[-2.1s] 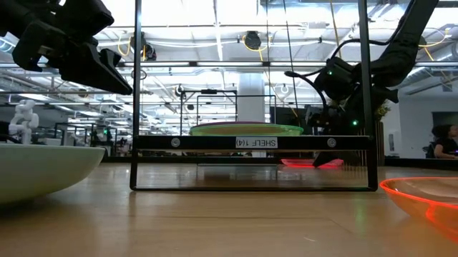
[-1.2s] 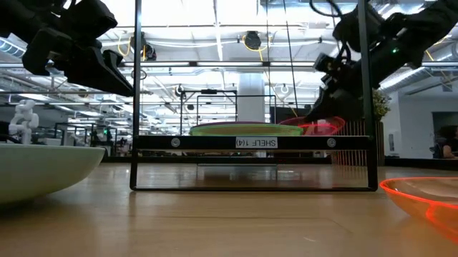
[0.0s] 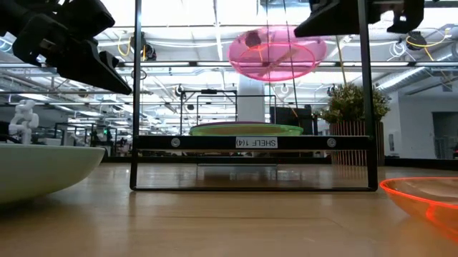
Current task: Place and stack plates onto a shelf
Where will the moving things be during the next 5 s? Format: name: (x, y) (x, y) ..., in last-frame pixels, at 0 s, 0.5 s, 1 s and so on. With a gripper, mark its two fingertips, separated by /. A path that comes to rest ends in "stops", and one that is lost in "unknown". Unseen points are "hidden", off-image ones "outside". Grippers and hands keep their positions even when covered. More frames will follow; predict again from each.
translucent pink plate: (277, 54) (266, 73) (255, 92) (245, 111) (246, 122) (246, 131) stops
robot's left gripper: (130, 92)/(126, 91) (127, 91)/(123, 90) (121, 86)/(117, 85) (118, 88)/(113, 86) (113, 96)/(108, 94) (74, 111)/(67, 108) outside outside outside outside outside
robot's right gripper: (300, 32)/(300, 32) (299, 46)/(299, 46) (300, 66)/(300, 66) (288, 101)/(288, 101) (294, 102)/(287, 100) (299, 84)/(291, 83) (320, 61)/(314, 62) (320, 56)/(314, 57) stops

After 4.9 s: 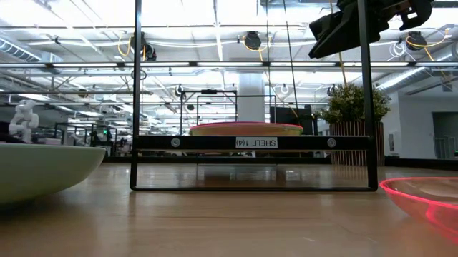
purple plate: hidden hidden hidden (34, 136) (111, 80) (180, 63) (215, 81) (230, 111) (233, 116) (235, 121) (236, 124)
robot's left gripper: outside outside outside outside (63, 82)/(62, 83) (143, 67)/(143, 67) (184, 73)/(182, 74) (203, 107)/(201, 108) (209, 114)/(207, 115) (221, 101)/(214, 107) (212, 75)/(209, 79)
robot's right gripper: (318, 53)/(313, 55) (318, 53)/(313, 55) (319, 53)/(313, 55) (319, 53)/(313, 55) (324, 59)/(319, 61) (330, 37)/(324, 40) (332, 34)/(326, 36) (332, 34)/(326, 36) (331, 33)/(326, 36) (339, 31)/(333, 35) (391, 22)/(379, 28)

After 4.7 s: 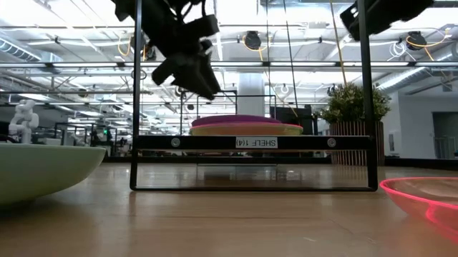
translucent orange plate: (452, 204) (452, 204) (452, 204) (453, 204) (454, 204) (456, 204) (441, 203) (423, 113) hidden hidden hidden
robot's left gripper: (218, 91)/(212, 100) (201, 74)/(199, 75) (185, 69)/(182, 65) (177, 61)/(175, 52) (173, 50)/(174, 37) (173, 48)/(173, 36) (173, 48)/(173, 37) (173, 48)/(173, 37) (173, 48)/(173, 37) (167, 48)/(165, 36) (157, 52)/(152, 43)
robot's right gripper: (357, 29)/(350, 34) (424, 26)/(409, 33) outside outside outside outside outside outside outside outside outside

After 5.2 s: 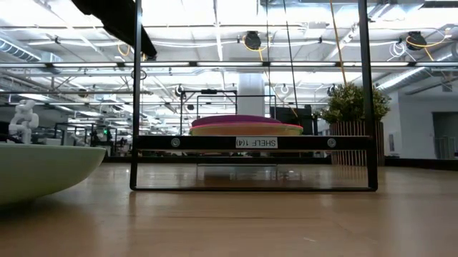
translucent orange plate: hidden hidden (253, 57) (246, 102) (245, 120) (242, 126) (239, 131) stops
pale green plate: (14, 173) (14, 173) (14, 173) (14, 173) (14, 173) (14, 173) (14, 173) (14, 173) (14, 173) (12, 163) (10, 154)
robot's left gripper: (155, 54)/(149, 46) (147, 60)/(140, 54) (140, 62)/(133, 54) (141, 61)/(135, 54) (141, 61)/(135, 54) (140, 61)/(135, 54) (123, 53)/(113, 40) outside outside outside outside
robot's right gripper: outside (317, 5)/(317, 5) (307, 55)/(307, 55) (301, 102)/(301, 102) (302, 115)/(298, 113) (297, 121)/(288, 114) (323, 89)/(314, 84) (356, 71)/(346, 71) (367, 65)/(355, 66) (372, 83)/(361, 83) (368, 84)/(357, 85)

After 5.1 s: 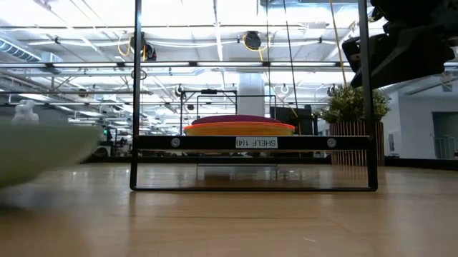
pale green plate: (10, 152) (36, 98) (63, 44) (108, 30) (167, 41) (226, 53) (235, 86) (235, 96) (241, 110) (246, 121) (246, 121)
robot's left gripper: outside outside outside outside (164, 6)/(164, 6) (196, 53)/(195, 53) (208, 85)/(207, 85) (213, 96)/(212, 96) (220, 110)/(217, 112) (217, 78)/(214, 79) (198, 38)/(195, 32)
robot's right gripper: (368, 83)/(356, 83) (361, 84)/(351, 84) (358, 76)/(348, 78) (350, 60)/(341, 63) (347, 60)/(338, 62) (343, 61)/(337, 62) (341, 62)/(340, 62) (342, 62)/(341, 62) (341, 62)/(341, 62) (338, 30)/(338, 30) (312, 22)/(312, 22)

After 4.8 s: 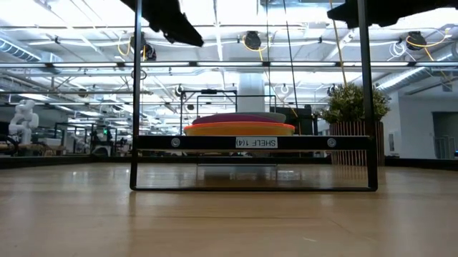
robot's left gripper: (202, 47)/(200, 43) (194, 51)/(190, 47) (181, 81)/(178, 78) (181, 81)/(179, 78) (192, 68)/(190, 64) (156, 51)/(153, 47) (129, 68)/(128, 67) (123, 81)/(122, 81) (116, 91)/(115, 90) (109, 90)/(108, 89) (104, 71)/(103, 70)
robot's right gripper: (332, 12)/(332, 12) (288, 65)/(288, 65) (287, 100)/(287, 100) (285, 114)/(285, 114) (284, 93)/(284, 93) (303, 42)/(303, 42) (328, 64)/(328, 64) (349, 79)/(349, 79) (354, 78)/(354, 78) (359, 76)/(359, 76) (364, 72)/(364, 72)

